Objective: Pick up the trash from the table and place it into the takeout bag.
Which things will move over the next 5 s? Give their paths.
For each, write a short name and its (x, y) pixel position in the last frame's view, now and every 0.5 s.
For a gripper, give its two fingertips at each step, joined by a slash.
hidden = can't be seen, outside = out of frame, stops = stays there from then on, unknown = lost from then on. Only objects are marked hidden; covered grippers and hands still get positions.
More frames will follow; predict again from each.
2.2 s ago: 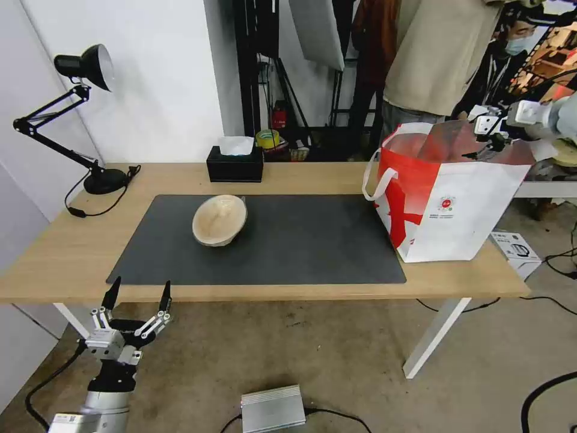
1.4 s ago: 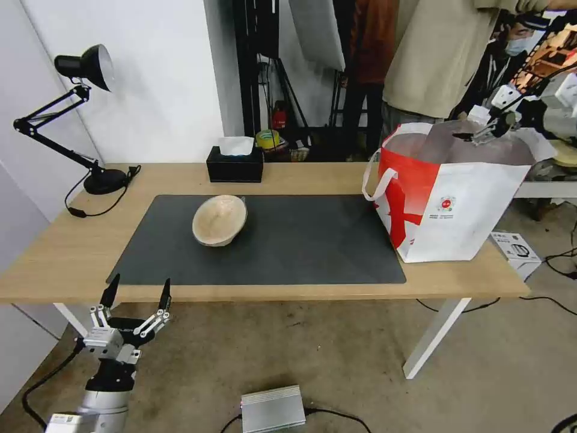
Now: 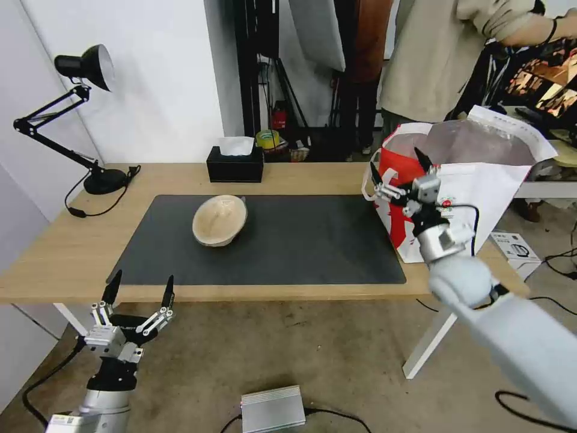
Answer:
robot's left gripper: (119, 274)/(173, 279) (115, 269)/(171, 273) (111, 265)/(168, 269) (115, 264)/(173, 269) (117, 261)/(175, 267) (117, 260)/(175, 266) (118, 261)/(176, 267) (123, 259)/(179, 266) (143, 249)/(197, 262) (168, 247)/(215, 265) (172, 238)/(215, 258)
robot's right gripper: (417, 152)/(372, 166) (418, 182)/(371, 196) (453, 218)/(399, 228) (480, 242)/(421, 249) (450, 260)/(396, 272) (434, 257)/(382, 269) stops

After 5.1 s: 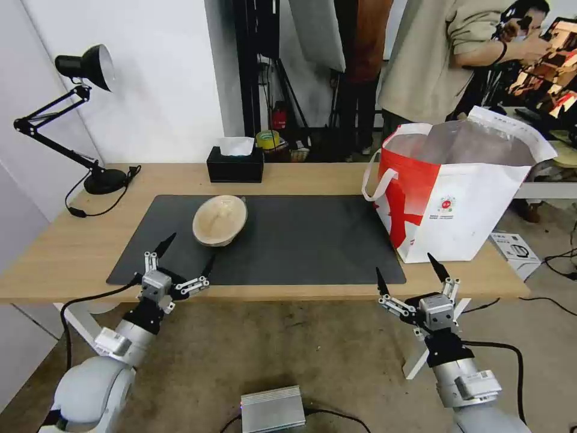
robot's left gripper: (174, 235)/(216, 255) (187, 227)/(225, 249) (203, 225)/(238, 249) (210, 221)/(243, 245) (207, 224)/(238, 247) (209, 224)/(239, 247) (206, 229)/(235, 252) (189, 226)/(220, 249) (185, 219)/(215, 241) (199, 220)/(227, 242) (199, 219)/(226, 241)

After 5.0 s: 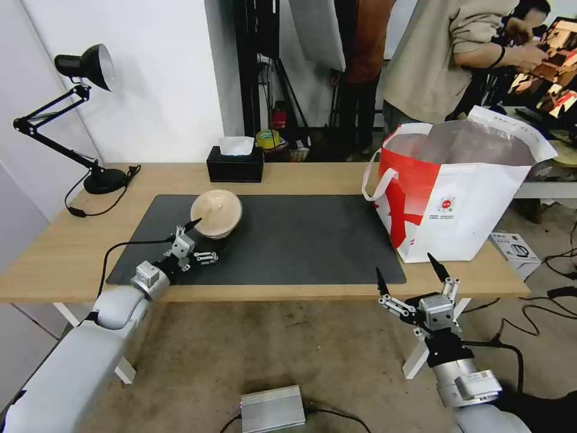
beige paper bowl: (216, 214) (216, 214) (216, 214) (216, 214) (212, 211) (206, 207) (203, 202) (200, 197) (182, 185) (174, 168) (174, 144)
robot's left gripper: (199, 219)/(226, 241) (200, 216)/(227, 239) (198, 216)/(225, 238) (199, 212)/(226, 234) (211, 215)/(223, 225) (216, 221)/(216, 221) (216, 220)/(216, 220) (211, 212)/(211, 212) (185, 201)/(185, 201) (182, 194)/(182, 194) (179, 164)/(179, 164)

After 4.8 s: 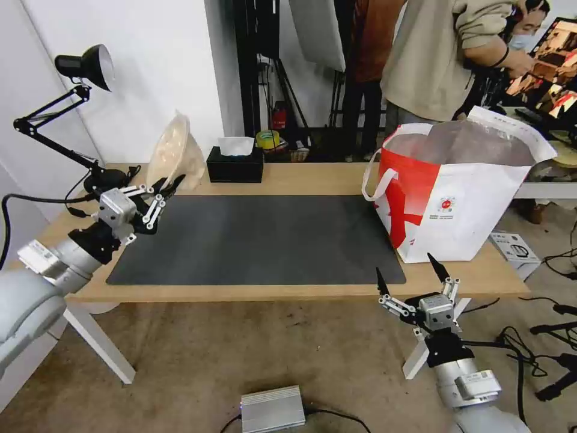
beige paper bowl: (176, 153) (171, 129) (170, 128) (196, 135) (221, 125) (251, 113) (288, 97) (328, 88) (364, 81) (387, 85) (409, 95)
robot's left gripper: (182, 174)/(182, 174) (177, 146)/(177, 146) (175, 149)/(176, 149) (203, 157)/(204, 158) (227, 145)/(227, 145) (260, 130)/(261, 130) (300, 114)/(300, 114) (342, 101)/(342, 101) (369, 105)/(370, 105) (392, 109)/(392, 110) (413, 121)/(413, 121)

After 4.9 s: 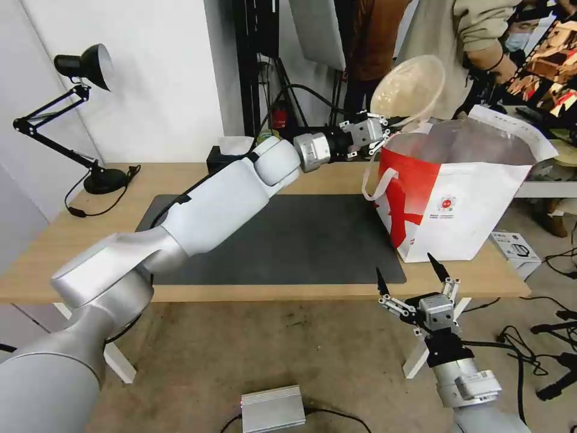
beige paper bowl: (408, 92) (414, 105) (419, 118) (424, 132) (418, 133) (422, 137) (421, 145) (419, 149) hidden hidden hidden
robot's left gripper: (411, 120)/(411, 120) (414, 134)/(414, 134) (419, 151)/(419, 151) (420, 158)/(420, 158) (415, 159)/(415, 159) (416, 162)/(416, 163) (420, 157)/(417, 169) (424, 146)/(415, 178) (426, 134)/(417, 176) (425, 114)/(420, 161) (423, 71)/(432, 122)

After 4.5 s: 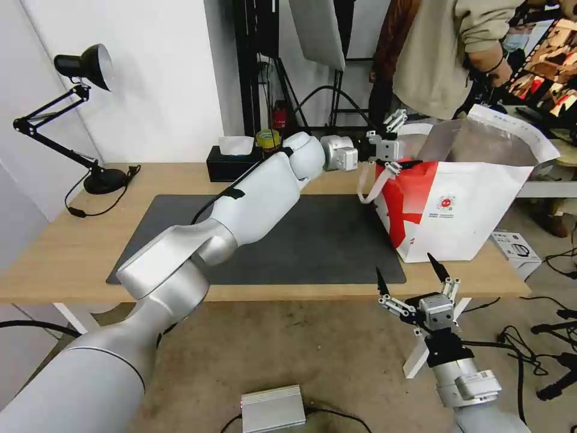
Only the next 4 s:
robot's left gripper: (425, 114)/(420, 161) (423, 71)/(432, 122) (340, 12)/(380, 44) (260, 26)/(303, 36) (211, 68)/(254, 73) (177, 111)/(220, 115) (122, 147)/(174, 154) (94, 186)/(152, 188) (136, 224)/(192, 230)

